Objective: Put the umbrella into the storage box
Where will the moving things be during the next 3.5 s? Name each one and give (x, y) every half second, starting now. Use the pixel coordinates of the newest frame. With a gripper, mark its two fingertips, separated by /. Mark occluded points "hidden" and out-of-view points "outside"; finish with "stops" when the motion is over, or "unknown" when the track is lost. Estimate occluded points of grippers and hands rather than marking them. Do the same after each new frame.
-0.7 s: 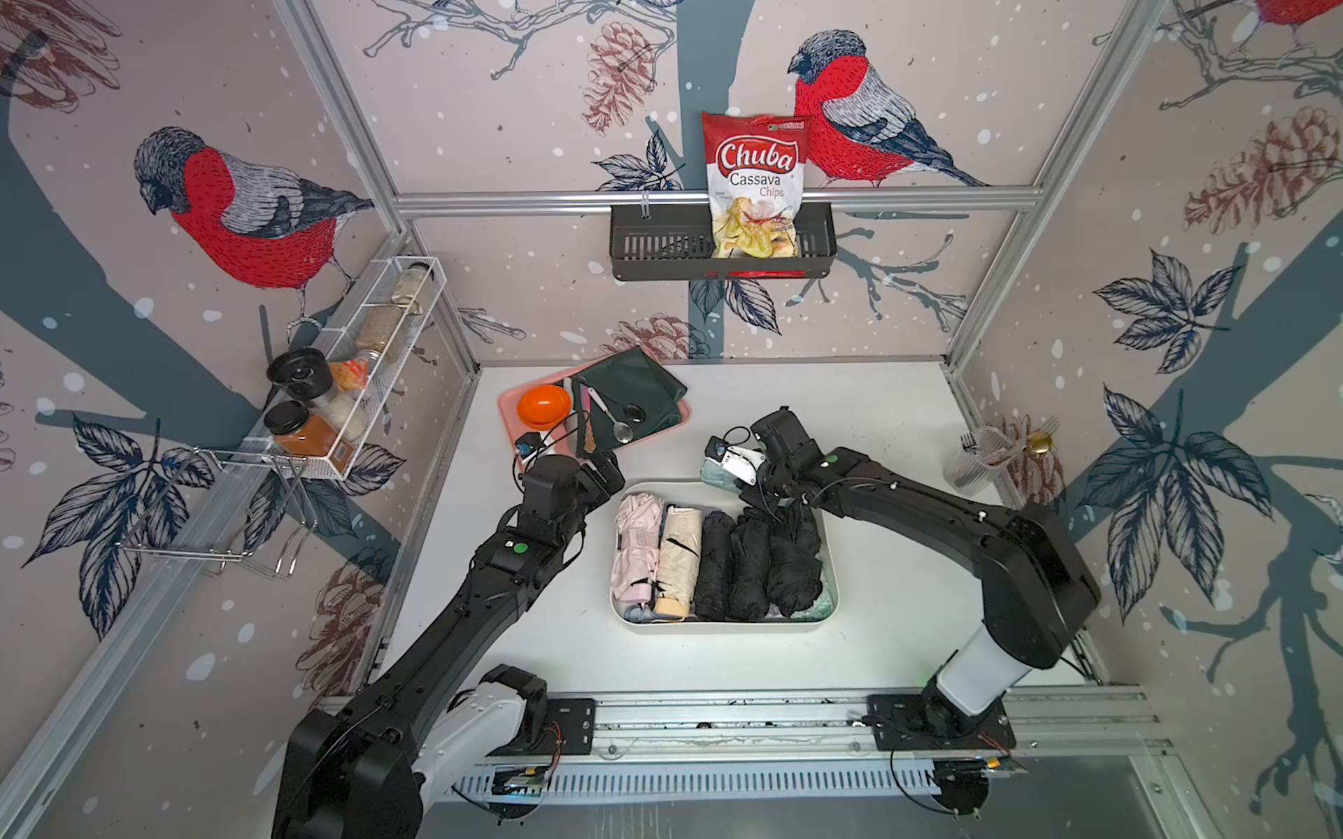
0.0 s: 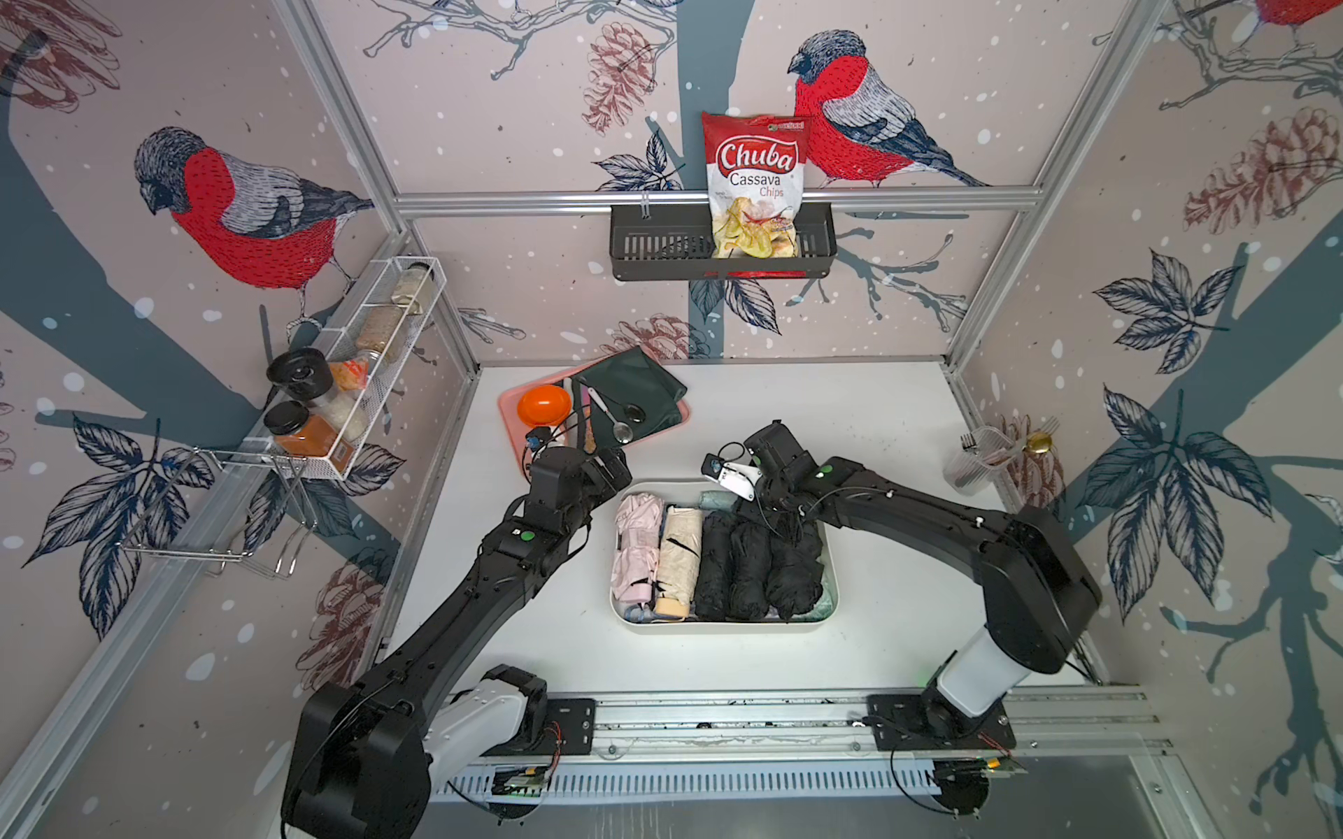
robot's left gripper: (581, 479)/(621, 453) (573, 476)/(614, 450) (523, 467)/(571, 446) (525, 460)/(576, 452) (505, 467)/(557, 458) (517, 485)/(567, 480) (523, 470)/(573, 468) (523, 470)/(573, 468)
robot's right gripper: (733, 509)/(744, 481) (738, 455)/(771, 420) (867, 446)/(926, 450) (905, 465)/(960, 479) (895, 469)/(948, 479) (891, 472)/(945, 481) (886, 465)/(937, 471) (888, 464)/(939, 472)

